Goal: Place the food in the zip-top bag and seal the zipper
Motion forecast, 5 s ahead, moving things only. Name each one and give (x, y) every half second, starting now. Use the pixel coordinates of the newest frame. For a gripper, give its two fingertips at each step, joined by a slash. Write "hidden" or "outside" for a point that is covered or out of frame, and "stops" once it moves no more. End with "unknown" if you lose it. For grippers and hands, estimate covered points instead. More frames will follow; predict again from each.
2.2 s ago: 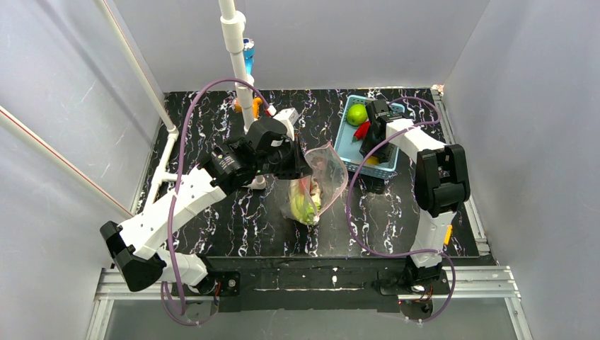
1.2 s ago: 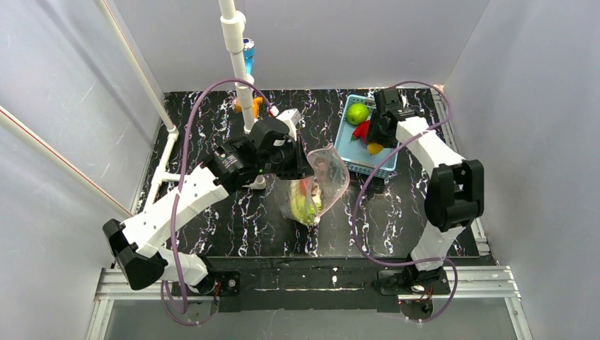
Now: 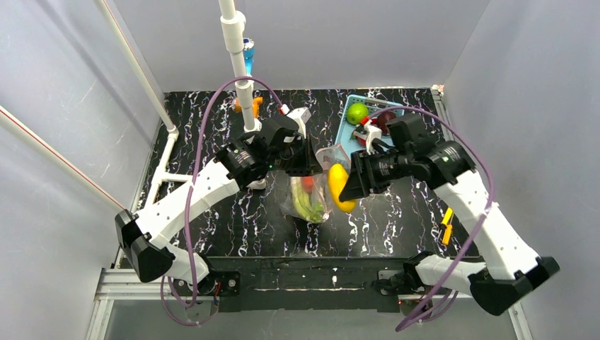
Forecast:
yellow mango: (341, 189) (337, 180) (333, 169) (325, 189) (324, 189) (321, 191) stops
robot's right gripper: (340, 197)/(351, 194) (335, 185)/(348, 185) (327, 176)/(343, 173) (326, 173)/(349, 168) (347, 149)/(373, 142) (392, 122)/(419, 133) (369, 140)/(391, 153) (363, 142)/(384, 153) (362, 124)/(382, 135) (360, 133)/(380, 139) (360, 134)/(380, 139)

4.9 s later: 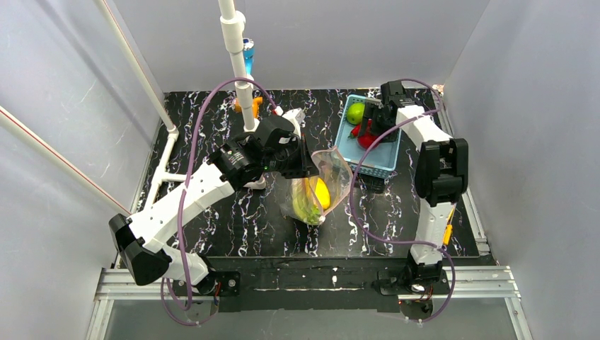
yellow mango: (320, 193) (319, 192) (320, 191) (320, 190) (317, 191) (313, 192) (308, 191) (303, 190) stops
red tomato: (368, 138) (364, 138) (349, 149) (334, 160) (328, 176) (328, 181) (325, 177) (321, 175) stops
robot's left gripper: (319, 170)/(319, 170) (318, 166)/(318, 166) (316, 164)/(316, 164) (316, 163)/(316, 163) (316, 163)/(316, 163) (318, 162)/(318, 162) (314, 158)/(314, 158) (309, 157)/(309, 157) (309, 160)/(309, 160) stops
robot's right gripper: (360, 134)/(380, 140) (356, 136)/(376, 141) (353, 147)/(372, 147) (332, 169)/(346, 160) (325, 168)/(344, 160) (329, 165)/(350, 158) (364, 138)/(392, 139) (366, 115)/(392, 125) (351, 122)/(373, 129) (349, 120)/(366, 130) (350, 130)/(363, 137)

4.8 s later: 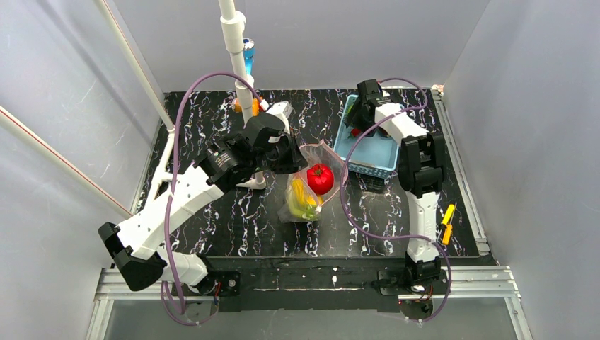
red tomato: (320, 178) (319, 178) (319, 178) (318, 177) (316, 176) (314, 176) (313, 176) (314, 176) (312, 172) stops
red chili pepper: (360, 130) (361, 132) (361, 133) (345, 147) (333, 159) (323, 171) (314, 177) (305, 179) (301, 177) (298, 173) (297, 174)
green and white celery stalk: (302, 206) (301, 205) (301, 205) (300, 203) (299, 202) (297, 202) (297, 203) (298, 206) (298, 202) (303, 197) (315, 195)
dark red round fruit: (385, 128) (384, 131) (382, 136) hidden hidden hidden hidden (378, 153) stops
robot's left gripper: (307, 161)/(307, 161) (307, 162)/(307, 162) (306, 161)/(306, 161) (306, 160)/(306, 160) (304, 158)/(304, 158) (302, 159)/(302, 159) (301, 159)/(301, 159) (302, 159)/(302, 159) (297, 152)/(297, 152) (302, 149)/(302, 149) (300, 149)/(301, 148)
robot's right gripper: (349, 125)/(364, 133) (353, 130)/(360, 133) (353, 135)/(358, 136) (345, 145)/(349, 146) (337, 188)/(338, 186) (332, 192)/(332, 192) (318, 179)/(321, 183) (306, 158)/(314, 164) (324, 187)/(337, 176) (313, 198)/(333, 186) (326, 178)/(328, 177)

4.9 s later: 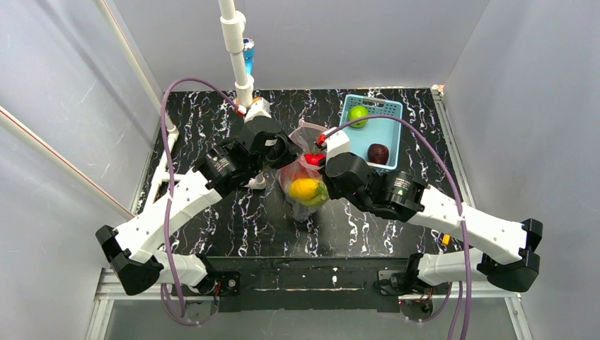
clear zip-top bag: (305, 171) (319, 172) (294, 188) (287, 205) (289, 213) (289, 214) (290, 216) (290, 218) (293, 220) (293, 217) (295, 212)
yellow mango: (304, 190) (320, 193) (304, 206) (305, 221) (309, 228) (310, 229) (312, 229) (314, 230) (314, 228) (316, 227) (318, 223)
red tomato: (311, 166) (307, 173) (280, 198) (275, 218) (278, 226) (280, 227) (283, 228) (285, 229) (285, 235) (287, 234) (289, 226)
red chili pepper: (296, 172) (299, 178) (273, 207) (266, 234) (268, 245) (270, 246) (272, 246) (274, 247) (277, 253) (277, 252) (279, 243)
green and white celery stalk: (310, 194) (328, 197) (312, 205) (307, 219) (307, 226) (308, 226) (309, 226) (310, 226) (311, 224) (313, 222) (315, 218)
robot's left gripper: (301, 148)/(301, 148) (286, 151)/(305, 147) (257, 150)/(279, 161) (267, 153)/(286, 177) (290, 162)/(307, 185) (301, 168)/(315, 192) (308, 164)/(318, 190) (309, 185)/(313, 194) (305, 191)/(305, 191) (306, 191)/(306, 191) (311, 183)/(315, 191)
robot's right gripper: (325, 178)/(328, 176) (343, 172)/(344, 170) (307, 177)/(307, 175) (313, 182)/(313, 181) (315, 181)/(316, 180) (317, 185)/(318, 183) (317, 188)/(318, 186) (319, 187)/(320, 186) (323, 197)/(326, 180) (327, 181)/(326, 177) (326, 177)/(326, 177)

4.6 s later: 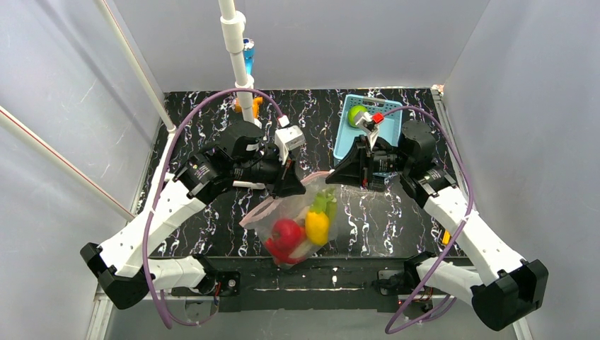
clear zip-top bag: (293, 217) (296, 210) (299, 204) (301, 202) (301, 203) (301, 203) (301, 202) (303, 200) (305, 197) (309, 197) (313, 196)
yellow mango: (317, 227) (319, 221) (321, 215) (322, 216) (323, 218) (323, 218) (323, 218) (324, 215) (326, 211) stops
red tomato: (287, 234) (289, 224) (292, 214) (293, 212) (294, 213) (294, 213) (294, 212) (296, 210) stops
red chili pepper: (277, 252) (280, 240) (282, 227) (285, 225) stops
green and white celery stalk: (313, 222) (315, 217) (318, 211) (320, 211) (321, 213) (321, 213) (321, 213) (322, 211) (324, 207) stops
orange carrot: (292, 239) (296, 230) (299, 221) (301, 220) (302, 221) (302, 221) (302, 220) (302, 218) (303, 216) stops
robot's left gripper: (306, 191)/(306, 191) (315, 185)/(317, 189) (317, 184)/(317, 184) (317, 180)/(322, 189) (334, 162)/(339, 170) (339, 164)/(342, 168) (336, 170)/(336, 171) (332, 170)/(333, 170) (314, 173)/(315, 173) (291, 181)/(292, 182) (272, 186)/(273, 186)
robot's right gripper: (325, 178)/(325, 177) (327, 177)/(327, 177) (326, 180)/(325, 176) (325, 177)/(325, 177) (326, 180)/(326, 180) (326, 180)/(326, 180) (326, 180)/(326, 180) (327, 175)/(327, 175) (332, 166)/(332, 166) (341, 164)/(341, 164) (347, 161)/(347, 161)

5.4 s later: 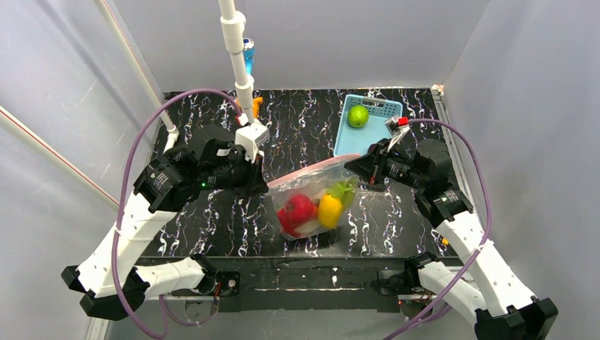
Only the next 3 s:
red tomato: (299, 209) (303, 198) (297, 198) (298, 196) (301, 193) stops
red chili pepper: (286, 223) (289, 216) (280, 215) (281, 213) (283, 210) stops
green and white celery stalk: (326, 209) (324, 217) (317, 221) stops
orange carrot: (305, 214) (301, 217) (292, 219) (292, 217) (292, 214) stops
robot's left gripper: (267, 187)/(268, 187) (251, 159)/(275, 174) (251, 164)/(274, 178) (237, 163)/(261, 176) (216, 153)/(243, 165) (210, 149)/(239, 160) (154, 137)/(188, 147)
robot's right gripper: (347, 163)/(347, 163) (354, 166)/(354, 166) (345, 171)/(345, 171) (340, 171)/(351, 175) (330, 185)/(347, 186) (347, 160)/(375, 157) (409, 145)/(444, 142)

